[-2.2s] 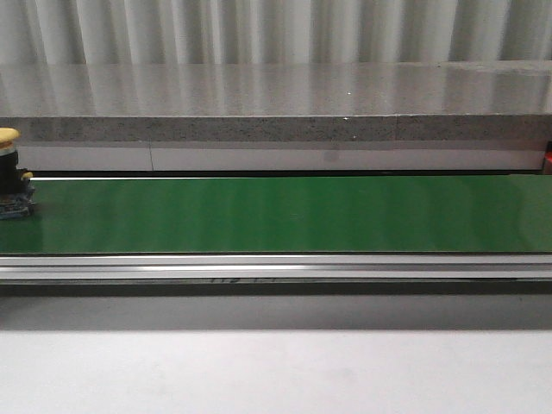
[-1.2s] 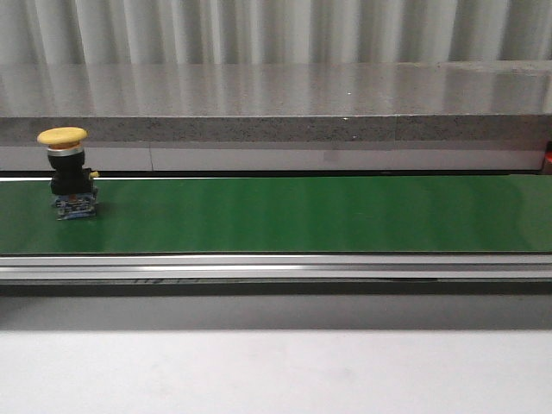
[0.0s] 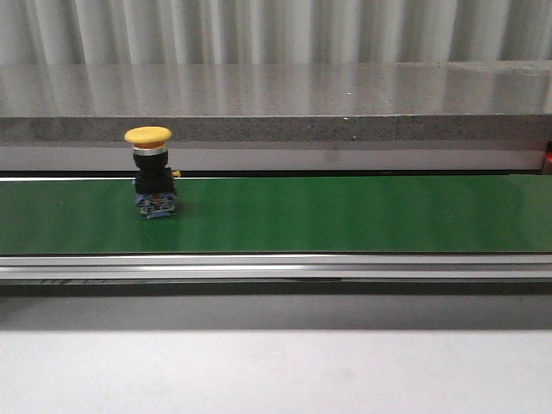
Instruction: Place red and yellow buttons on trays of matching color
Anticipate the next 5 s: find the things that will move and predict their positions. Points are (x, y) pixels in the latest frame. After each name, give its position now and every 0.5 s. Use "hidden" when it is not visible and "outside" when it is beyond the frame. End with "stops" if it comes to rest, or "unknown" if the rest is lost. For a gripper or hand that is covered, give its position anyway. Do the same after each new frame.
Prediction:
yellow mushroom push button: (153, 173) (187, 173) (220, 172) (254, 172) (288, 172) (323, 171) (357, 171) (391, 171) (426, 170) (460, 170) (492, 169)
red mushroom push button: hidden hidden hidden hidden (1, 194) (10, 186) (29, 176) (60, 176) (95, 175) (131, 175) (167, 175)

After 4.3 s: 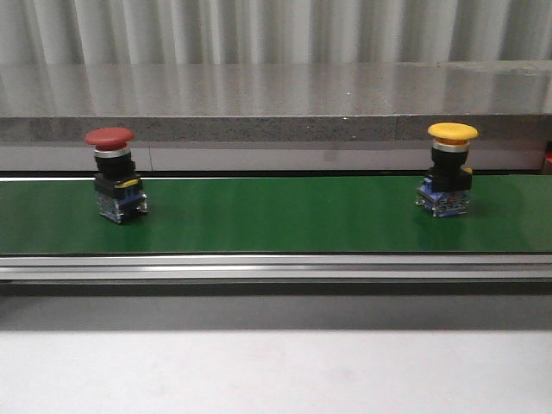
yellow mushroom push button: (448, 170) (479, 169) (510, 168) hidden hidden hidden hidden hidden hidden hidden hidden
red mushroom push button: (116, 175) (152, 175) (189, 174) (223, 174) (257, 174) (292, 173) (326, 173) (363, 173) (400, 173) (436, 172) (474, 172)

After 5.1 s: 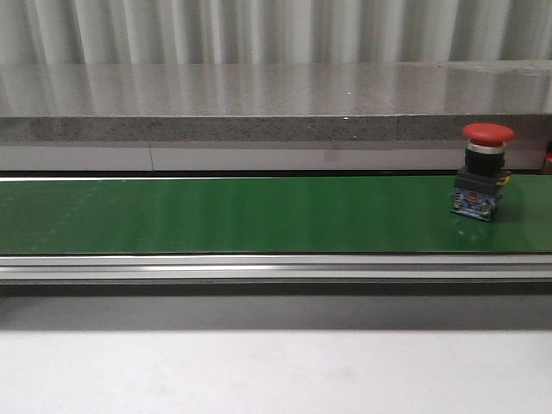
red mushroom push button: (482, 172) (508, 157) (535, 142) (550, 134) hidden hidden hidden hidden hidden hidden hidden

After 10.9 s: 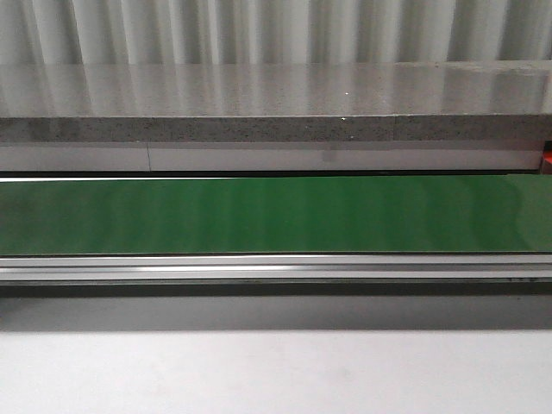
red mushroom push button: hidden (2, 191) (16, 188) (43, 185) (79, 184) (120, 183) (163, 182) (189, 183) (223, 183) (257, 183) (293, 182)

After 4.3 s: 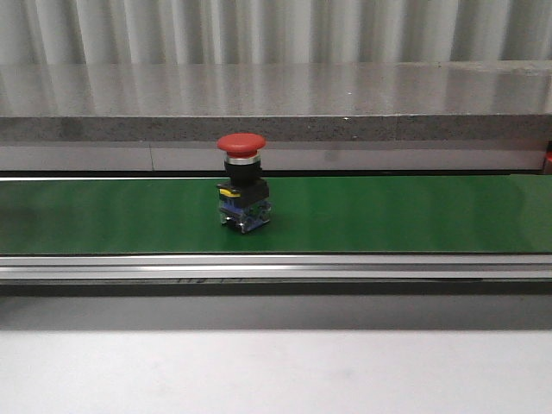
red mushroom push button: (243, 183) (279, 182) (315, 182) (352, 182) (390, 181) (426, 180) (457, 176) (488, 171) hidden hidden hidden
yellow mushroom push button: hidden hidden hidden (14, 176) (43, 175) (74, 174) (106, 174) (139, 174) (172, 173) (206, 173) (241, 173)

